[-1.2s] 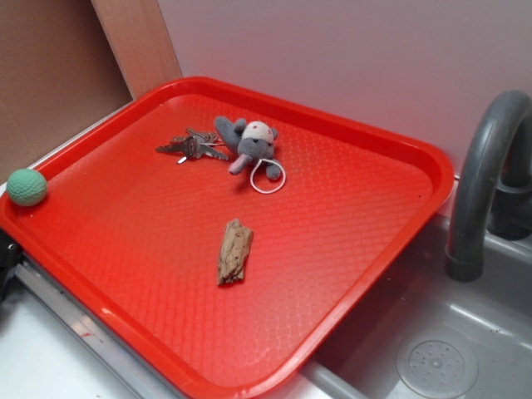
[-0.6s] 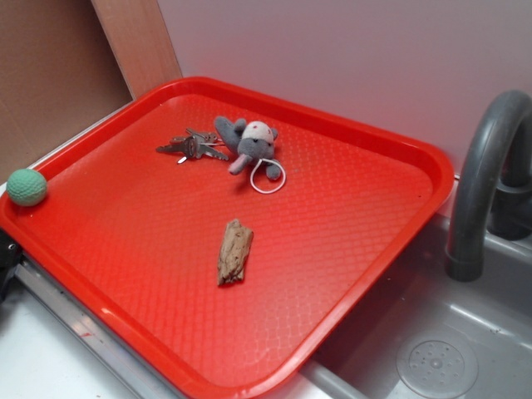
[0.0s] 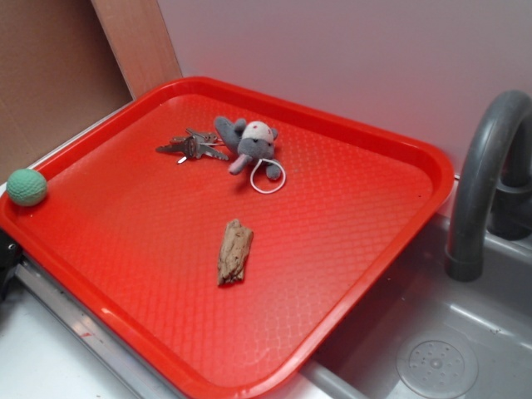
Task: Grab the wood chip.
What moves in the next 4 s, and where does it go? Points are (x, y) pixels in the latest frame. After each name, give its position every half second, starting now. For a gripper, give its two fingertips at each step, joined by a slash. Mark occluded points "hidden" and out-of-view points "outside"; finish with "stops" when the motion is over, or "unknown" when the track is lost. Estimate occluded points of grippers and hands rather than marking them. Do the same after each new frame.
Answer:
brown wood chip: (234, 253) (234, 253) (234, 253) (234, 253) (229, 251) (223, 248) (174, 191) (59, 53) hidden
black robot gripper: outside (32, 104)/(51, 101) (95, 177)/(136, 179) (163, 224)/(215, 233) (187, 237)/(231, 249) (200, 245)/(233, 261) (162, 195)/(188, 209) (48, 57)/(71, 61) outside

